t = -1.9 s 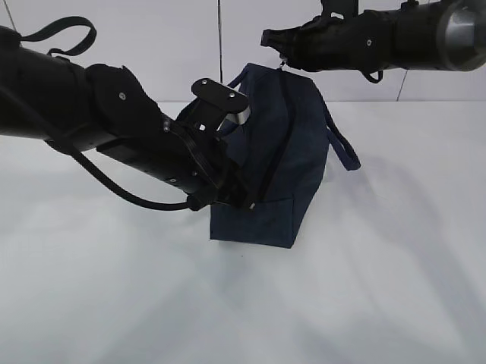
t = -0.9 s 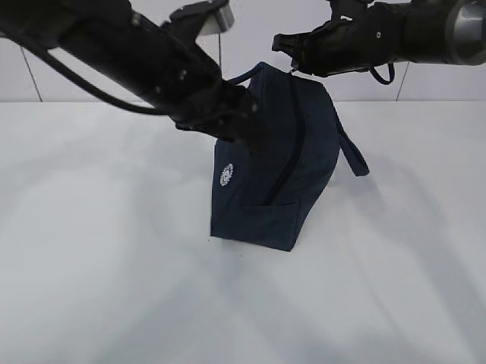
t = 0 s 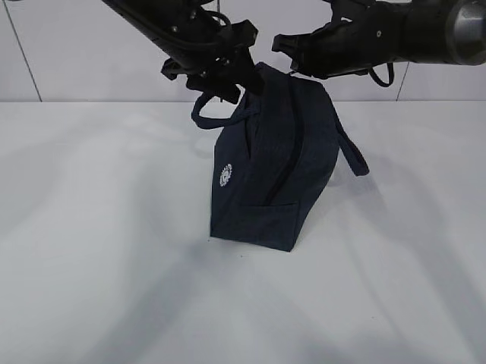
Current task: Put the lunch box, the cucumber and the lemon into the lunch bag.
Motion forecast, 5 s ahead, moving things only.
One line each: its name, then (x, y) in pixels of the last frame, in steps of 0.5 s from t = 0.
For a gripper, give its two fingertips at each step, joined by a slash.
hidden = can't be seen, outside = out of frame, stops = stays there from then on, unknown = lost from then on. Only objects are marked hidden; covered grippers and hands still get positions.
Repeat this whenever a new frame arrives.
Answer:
navy fabric lunch bag: (273, 157) (270, 158) (269, 161) (269, 164) (271, 164) (273, 163) (272, 172) (271, 180) (269, 184) (263, 183) (261, 182)
robot's left gripper: (243, 99)/(263, 92) (255, 111)/(265, 107) (252, 121)/(252, 121) (251, 118)/(251, 117) (266, 119)/(266, 119) (269, 111)/(269, 111) (271, 114)/(271, 114) (269, 132)/(269, 132) (265, 136)/(265, 136) (244, 136)/(265, 132) (249, 113)/(271, 103)
robot's right gripper: (308, 65)/(309, 65) (308, 65)/(309, 66) (308, 67)/(309, 68) (311, 67)/(312, 67) (321, 67)/(322, 67) (330, 62)/(331, 62) (328, 84)/(329, 84) (322, 100)/(323, 100) (315, 112)/(316, 112) (311, 91)/(312, 91) (308, 92)/(309, 92)

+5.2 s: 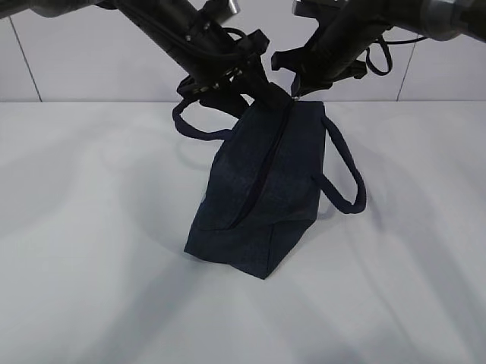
navy fabric lunch bag: (261, 182) (261, 182) (260, 183) (258, 184) (254, 184) (248, 182) stops
robot's left gripper: (255, 119)/(276, 109) (266, 121)/(266, 121) (264, 119)/(264, 119) (263, 121)/(263, 121) (259, 122)/(259, 122) (247, 124)/(247, 123) (222, 108)/(243, 104) (180, 38)/(205, 37) (104, 0)/(130, 1) outside outside
robot's right gripper: (307, 92)/(308, 92) (305, 105)/(306, 105) (298, 125)/(299, 125) (298, 126)/(299, 126) (293, 103)/(302, 104) (299, 69)/(326, 70) (313, 20)/(342, 21) outside outside outside outside

